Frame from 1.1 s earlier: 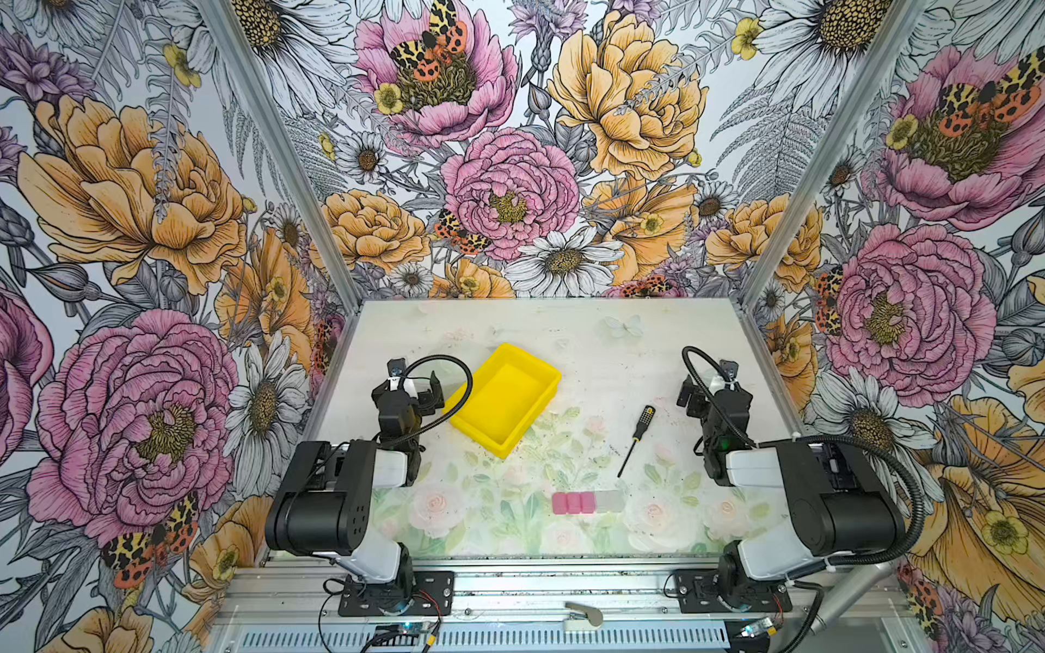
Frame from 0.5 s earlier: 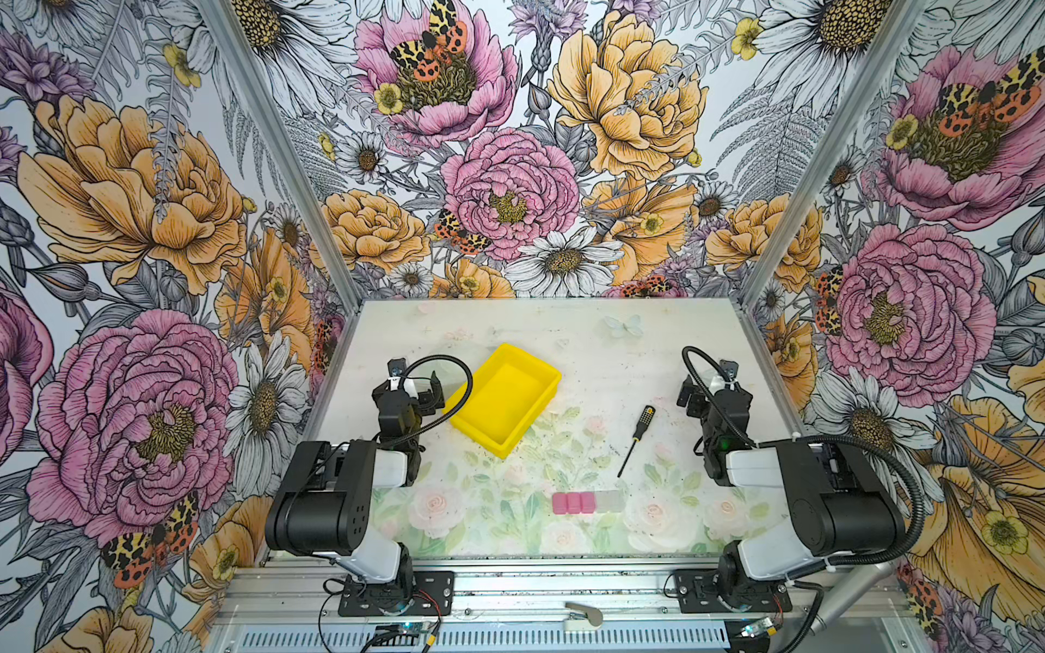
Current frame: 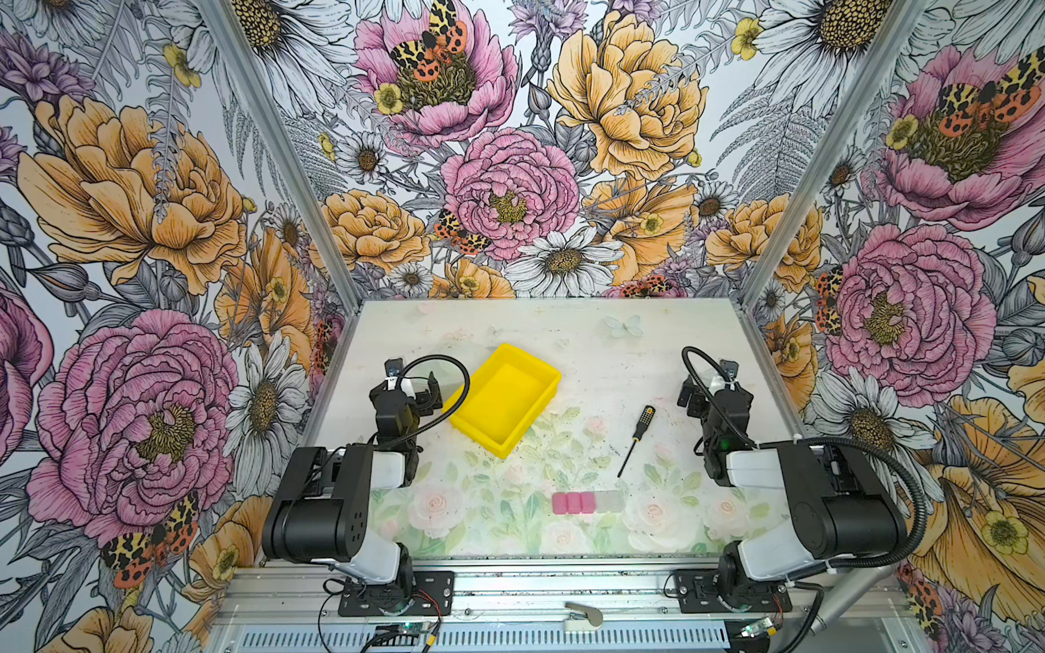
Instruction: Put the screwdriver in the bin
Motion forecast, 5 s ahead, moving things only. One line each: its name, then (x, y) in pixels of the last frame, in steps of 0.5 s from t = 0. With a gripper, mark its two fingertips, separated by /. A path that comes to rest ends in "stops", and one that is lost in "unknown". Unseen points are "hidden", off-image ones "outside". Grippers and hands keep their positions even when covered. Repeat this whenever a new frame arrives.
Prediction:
black-handled screwdriver: (637, 438) (637, 438) (637, 438) (637, 438) (637, 438) (638, 439) (641, 441) (642, 441) (613, 404) (569, 368) (538, 366)
left gripper: (395, 459)/(418, 455) (367, 451)/(398, 449) (377, 436)/(413, 437) (395, 427)/(432, 433) (402, 426)/(439, 436) (402, 429)/(439, 440) (404, 433)/(439, 445) (414, 439)/(445, 453) (410, 448)/(441, 463) (401, 458)/(432, 474) (394, 462)/(425, 477)
right gripper: (702, 452)/(725, 455) (718, 441)/(748, 444) (706, 421)/(737, 426) (661, 411)/(692, 418) (638, 420)/(667, 427) (636, 424)/(659, 430) (639, 427)/(654, 431) (640, 426)/(651, 430) (608, 390)/(621, 391) (565, 353)/(578, 355) (534, 351)/(547, 353)

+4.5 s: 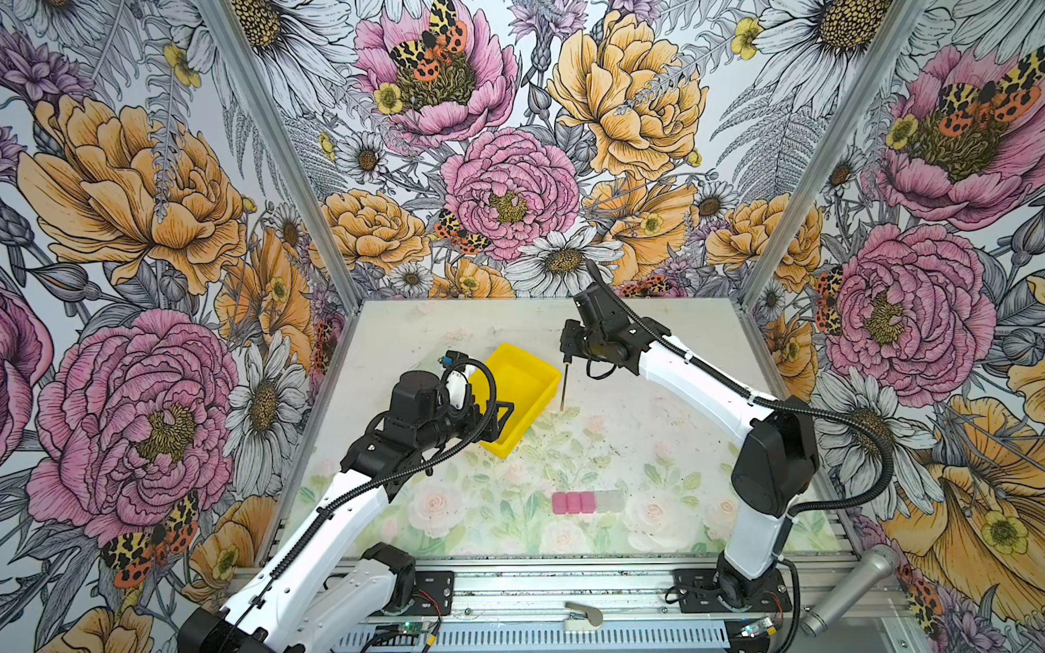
black-handled screwdriver: (567, 366) (535, 366) (510, 369) (503, 382) (501, 389) (501, 389) (501, 394) (514, 400) (506, 397) (496, 394) (493, 392)
left gripper: (400, 459)/(431, 475) (393, 463)/(424, 477) (389, 465)/(420, 478) (389, 465)/(420, 478) (388, 465)/(419, 478) (387, 465)/(418, 478) (387, 465)/(418, 478) (387, 465)/(418, 478) (384, 459)/(418, 470) (382, 449)/(418, 450) (391, 453)/(418, 452)
right gripper: (562, 351)/(575, 353) (532, 351)/(545, 353) (507, 355)/(520, 356) (498, 367)/(511, 369) (496, 374)/(509, 375) (496, 374)/(510, 376) (495, 373)/(513, 376) (501, 361)/(524, 366) (546, 346)/(570, 351) (643, 370)/(668, 375) (700, 431)/(725, 435)

